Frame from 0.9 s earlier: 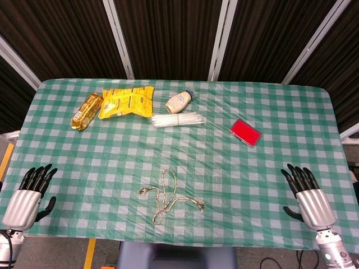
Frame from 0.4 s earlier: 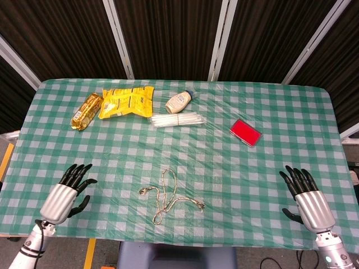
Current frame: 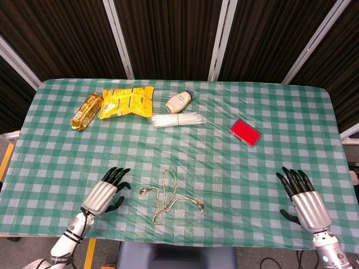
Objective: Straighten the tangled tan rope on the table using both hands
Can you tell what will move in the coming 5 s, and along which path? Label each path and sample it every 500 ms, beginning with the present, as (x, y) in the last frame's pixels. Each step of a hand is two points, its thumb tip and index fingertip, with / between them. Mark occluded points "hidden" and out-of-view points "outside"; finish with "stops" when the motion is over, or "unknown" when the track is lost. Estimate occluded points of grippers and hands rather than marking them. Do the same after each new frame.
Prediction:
left robot hand: (123, 197)/(130, 188) (144, 191)/(149, 185) (147, 192)/(152, 184) (148, 190)/(149, 188) (143, 192)/(145, 190) (138, 192)/(140, 190) (134, 191)/(136, 189) (133, 190)/(134, 188) (132, 189)/(133, 187) (131, 188)/(132, 187) (122, 183)/(123, 181)
right robot hand: (280, 210)/(277, 173) (281, 210)/(277, 172) (282, 208)/(278, 171) (283, 208)/(279, 171) (259, 215)/(250, 186) (230, 215)/(223, 198) (208, 210)/(204, 203) (203, 208)/(199, 202) (202, 206)/(199, 202) (203, 204)/(200, 201) (209, 196)/(207, 193)

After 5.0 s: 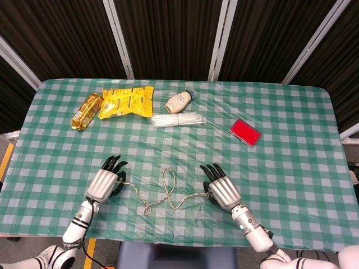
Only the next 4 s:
tan rope: (165, 193) (165, 182) (172, 177) (176, 174) stops
left robot hand: (122, 183)/(123, 181) (90, 170)/(90, 169) (78, 167)/(79, 166) (75, 166)/(75, 164) (73, 165)/(73, 164) (75, 168)/(76, 165) (78, 169)/(77, 146) (79, 172)/(76, 145) (57, 200)/(55, 171)
right robot hand: (209, 196)/(207, 193) (243, 177)/(242, 174) (267, 176)/(267, 173) (277, 178)/(277, 175) (278, 180)/(278, 177) (274, 182)/(274, 179) (275, 183)/(271, 159) (286, 188)/(286, 156) (300, 211)/(300, 177)

